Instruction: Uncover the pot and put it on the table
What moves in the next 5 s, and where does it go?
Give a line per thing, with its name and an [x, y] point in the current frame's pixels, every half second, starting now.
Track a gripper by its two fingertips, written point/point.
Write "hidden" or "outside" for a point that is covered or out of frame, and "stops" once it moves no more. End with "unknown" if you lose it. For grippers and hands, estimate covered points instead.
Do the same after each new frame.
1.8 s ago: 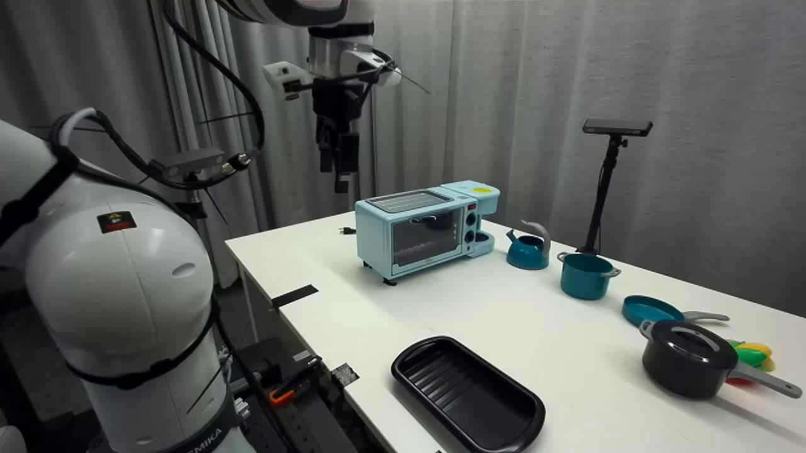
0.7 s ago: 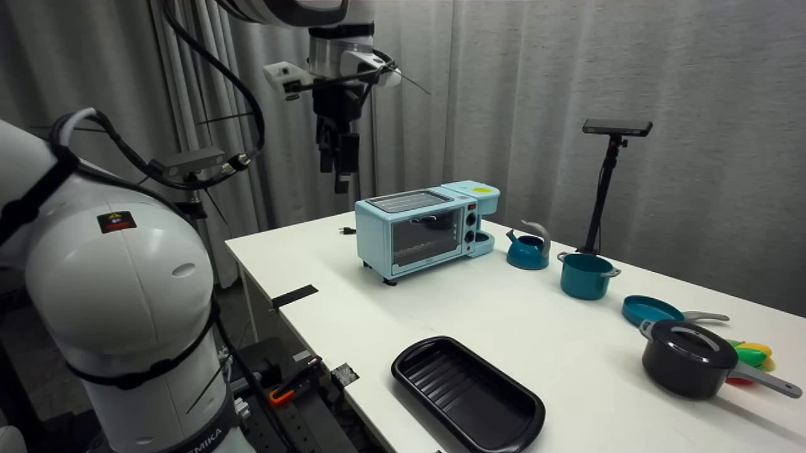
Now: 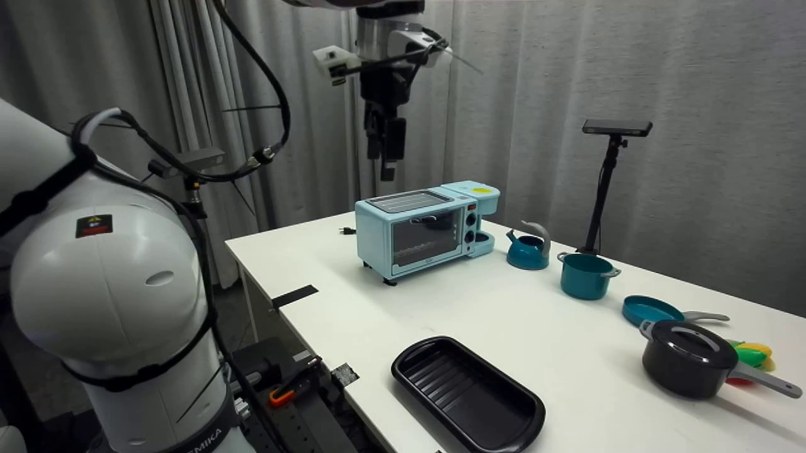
gripper: [389, 179]/[376, 159] [469, 158]/[452, 139] [528, 181]/[506, 161] [559, 203]/[536, 183] [620, 206]/[590, 186] [686, 219]/[651, 196] [727, 250]/[696, 220] [730, 283]/[710, 249] [722, 317]/[708, 282] [723, 336]/[711, 299] [722, 339]/[710, 302]

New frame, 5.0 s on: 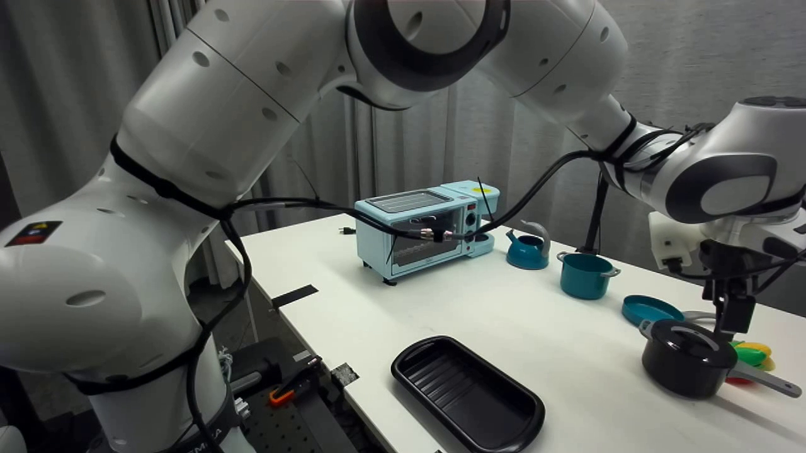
gripper: [722, 339]/[710, 302] [716, 343]/[705, 307] [714, 345]/[703, 308] [713, 345]/[702, 309] [689, 300]/[680, 267] [672, 293]/[665, 261] [672, 297]/[665, 265] [666, 323]/[664, 291] [676, 336]/[675, 303] [684, 343]/[684, 318] [687, 333]/[687, 327]

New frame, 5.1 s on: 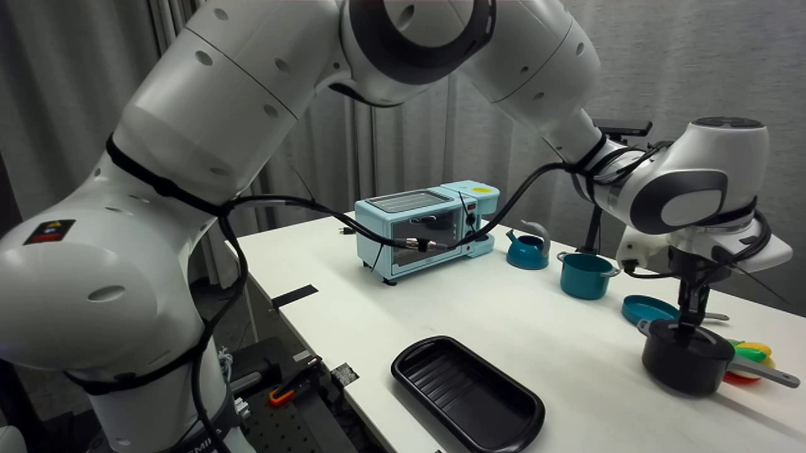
glass pot lid: [691, 340] [696, 328] [714, 286] [701, 276] [692, 310] [684, 362] [679, 384] [687, 408] [678, 444] [688, 440] [688, 440]
gripper: [686, 332]/[686, 326] [688, 322]/[688, 317] [707, 278]/[707, 273] [694, 267]/[694, 262] [686, 302]/[685, 296] [675, 356]/[674, 349] [670, 373]/[670, 366] [679, 408]/[679, 400] [677, 438]/[677, 430] [694, 444]/[693, 411] [714, 444]/[710, 392]

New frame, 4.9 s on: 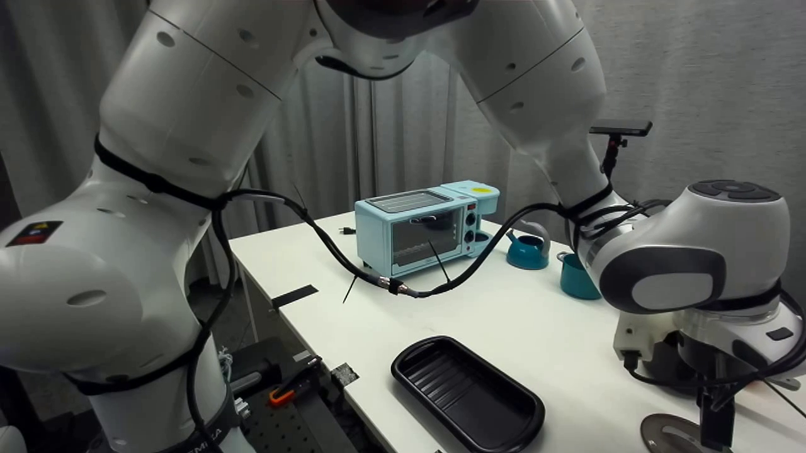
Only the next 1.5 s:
gripper: [711, 444]/[707, 393] [740, 429]/[732, 376] [748, 408]/[740, 356] [748, 409]/[739, 357]

